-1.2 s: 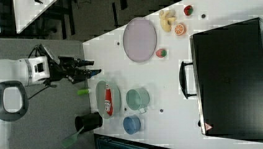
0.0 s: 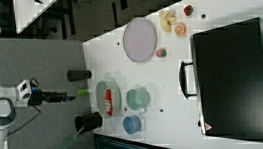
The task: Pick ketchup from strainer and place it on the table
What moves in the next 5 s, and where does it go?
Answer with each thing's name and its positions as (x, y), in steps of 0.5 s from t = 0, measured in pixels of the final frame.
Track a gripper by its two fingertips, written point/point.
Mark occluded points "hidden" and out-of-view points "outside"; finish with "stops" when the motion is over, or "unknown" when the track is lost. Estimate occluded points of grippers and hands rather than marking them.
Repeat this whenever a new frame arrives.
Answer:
red ketchup bottle: (108, 102) (108, 102) (108, 102) (108, 102) (108, 102) (108, 102) (95, 97) (76, 91) (98, 78) (131, 65) (147, 62)
black robot gripper: (75, 98)/(67, 95) (85, 104)/(78, 102) (98, 107)/(91, 107) (109, 107)/(104, 106) (112, 106)/(107, 105) (112, 106)/(108, 105) (99, 102)/(95, 101) (80, 97)/(76, 96) (103, 86)/(98, 84) (136, 75)/(130, 71) (151, 71)/(144, 67)

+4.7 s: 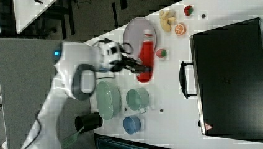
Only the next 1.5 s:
red ketchup bottle: (146, 58) (149, 66) (152, 73) (154, 79)
black robot gripper: (150, 70)/(145, 65) (151, 73)/(144, 68) (152, 76)/(143, 71) (153, 79)/(142, 74)

